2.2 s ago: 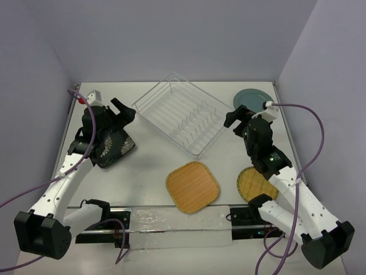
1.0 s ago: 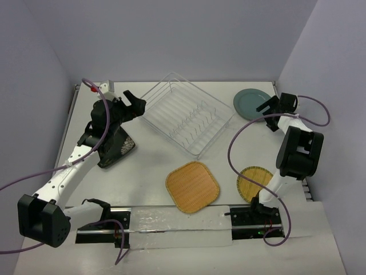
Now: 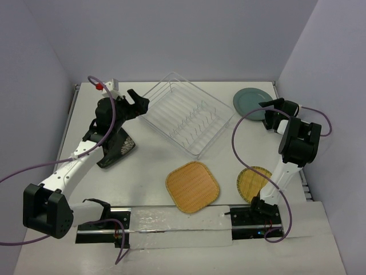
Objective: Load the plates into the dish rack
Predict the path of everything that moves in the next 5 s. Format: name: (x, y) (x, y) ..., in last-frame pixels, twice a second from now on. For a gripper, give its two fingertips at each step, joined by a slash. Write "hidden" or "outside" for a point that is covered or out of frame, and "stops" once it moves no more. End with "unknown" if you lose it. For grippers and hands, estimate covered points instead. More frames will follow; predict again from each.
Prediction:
teal round plate: (253, 104) (252, 103) (252, 100) (257, 98) (260, 94) (246, 90) (216, 98) (203, 105) (200, 108) (195, 107) (182, 97)
robot's left gripper: (132, 105)/(148, 100) (130, 103)/(146, 98) (126, 103)/(142, 97) (126, 103)/(142, 97) (129, 105)/(145, 100) (157, 104)/(171, 104) (174, 104)/(186, 108) (179, 106)/(189, 111) (185, 111)/(186, 112) (180, 111)/(181, 111) (169, 101)/(171, 100)
robot's right gripper: (260, 104)/(263, 119) (261, 108)/(261, 117) (260, 112)/(260, 113) (263, 110)/(263, 111) (275, 100)/(275, 101) (261, 97)/(262, 98) (237, 100)/(237, 100) (228, 102)/(228, 102) (225, 104)/(225, 104) (220, 104)/(224, 105) (221, 107)/(231, 108)

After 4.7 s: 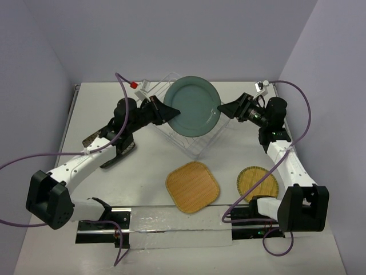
teal round plate: (192, 107) (175, 90) (172, 107) (177, 122) (177, 121) (177, 121) (174, 119) (175, 120) (176, 120) (178, 118) (184, 116)
white wire dish rack: (184, 114) (184, 114) (184, 114) (184, 114) (184, 114) (184, 113) (184, 113) (184, 113) (185, 113) (186, 112) (191, 111)
robot's left gripper: (178, 111)/(179, 111) (164, 92)/(165, 91) (158, 112)/(159, 111) (168, 119)/(169, 119) (168, 120)/(170, 119) (168, 119)/(169, 118) (163, 118)/(164, 117) (164, 119)/(166, 118) (167, 117)/(169, 116) (169, 115)/(171, 115) (173, 115)/(174, 114)
robot's right gripper: (218, 106)/(225, 108) (221, 108)/(234, 105) (227, 104)/(241, 103) (227, 104)/(242, 103) (228, 103)/(243, 103) (228, 104)/(242, 105) stops

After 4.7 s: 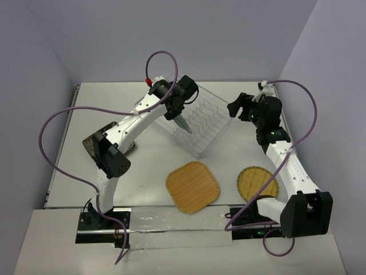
teal round plate: (179, 117) (186, 115) (193, 113) (199, 112) (202, 113) (202, 113) (204, 109) (211, 105) (218, 108) (221, 108) (223, 108)
white wire dish rack: (186, 112) (193, 111) (200, 109) (209, 108) (212, 108) (213, 108) (213, 108) (219, 110) (224, 114) stops
robot's left gripper: (170, 115)/(171, 114) (176, 114)/(177, 113) (186, 111)/(188, 110) (191, 112)/(193, 111) (193, 112)/(195, 111) (193, 112)/(195, 111) (188, 111)/(204, 104) (174, 92)/(195, 86) (160, 95)/(179, 90) (174, 111)/(190, 107) (177, 115)/(182, 112)
robot's right gripper: (229, 105)/(243, 107) (228, 105)/(242, 108) (228, 106)/(242, 108) (213, 127)/(225, 117) (197, 133)/(206, 119) (194, 125)/(203, 114) (202, 113)/(204, 112) (212, 110)/(213, 109) (221, 115)/(222, 114) (221, 112)/(222, 112) (224, 111)/(225, 110)

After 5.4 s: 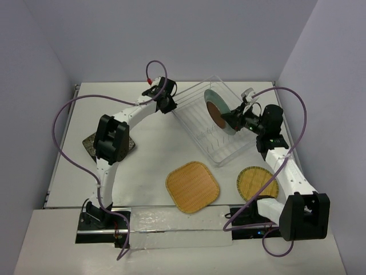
teal round plate: (220, 112) (217, 116) (217, 119) (217, 120) (217, 108) (213, 90) (214, 103) (214, 105) (215, 108) (221, 114) (217, 115)
white wire dish rack: (218, 119) (214, 121) (214, 121) (215, 120) (215, 114) (214, 111) (212, 112) stops
robot's left gripper: (171, 110)/(174, 109) (168, 109)/(170, 108) (168, 109)/(170, 108) (168, 108)/(169, 107) (169, 102)/(170, 101) (168, 101)/(169, 100) (166, 100)/(167, 99) (165, 100)/(167, 98) (165, 100)/(167, 98) (166, 100)/(167, 99) (164, 97)/(169, 94)
robot's right gripper: (222, 114)/(223, 113) (218, 116)/(219, 116) (217, 116)/(218, 116) (216, 120)/(217, 119) (216, 108)/(217, 107) (214, 89)/(215, 88) (214, 102)/(215, 102) (214, 102)/(215, 101) (216, 109)/(217, 108) (221, 114)/(225, 112) (216, 116)/(224, 111)

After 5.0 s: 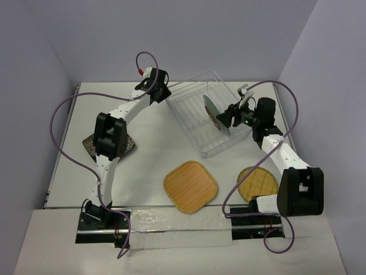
square orange wicker plate: (190, 187) (190, 187) (190, 187) (190, 187) (190, 187) (189, 187) (186, 187) (178, 187) (180, 179) (180, 155) (180, 138)
robot's left gripper: (164, 98)/(169, 95) (158, 92)/(172, 84) (142, 100)/(159, 93) (143, 133)/(159, 128) (145, 139)/(160, 136) (147, 140)/(162, 136) (149, 140)/(163, 137) (150, 141)/(164, 138) (149, 141)/(163, 139) (146, 146)/(159, 144) (156, 147)/(165, 147)
robot's right gripper: (217, 116)/(224, 111) (214, 113)/(227, 103) (228, 127)/(243, 124) (213, 169)/(225, 171) (205, 182)/(218, 186) (201, 181)/(213, 185) (202, 188)/(209, 191) (199, 192)/(200, 193) (199, 180)/(200, 180) (199, 155)/(200, 155) (199, 146)/(200, 145)

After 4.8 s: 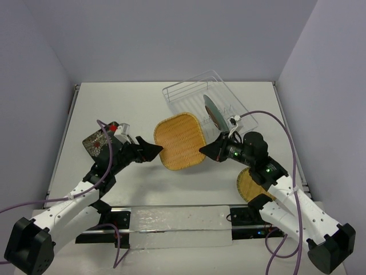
square orange wicker plate: (180, 141) (180, 134) (182, 127) (183, 128) (183, 115) (185, 95) (191, 100) (197, 104) (202, 106) (203, 108) (204, 111)
robot's left gripper: (150, 147)/(162, 147) (163, 146)/(166, 147) (164, 141)/(165, 141) (165, 126)/(166, 126) (163, 99)/(164, 99) (174, 86)/(175, 85) (177, 90)/(178, 89) (190, 99)/(192, 99) (194, 103)/(196, 103) (197, 106)/(198, 105) (201, 106)/(204, 105)
robot's right gripper: (200, 148)/(201, 148) (201, 140)/(202, 140) (201, 138)/(202, 138) (210, 120)/(221, 120) (236, 105)/(251, 105) (245, 108)/(261, 107) (248, 110)/(263, 110) (250, 110)/(265, 112) (249, 109)/(264, 112) (247, 110)/(262, 112) (246, 110)/(261, 112)

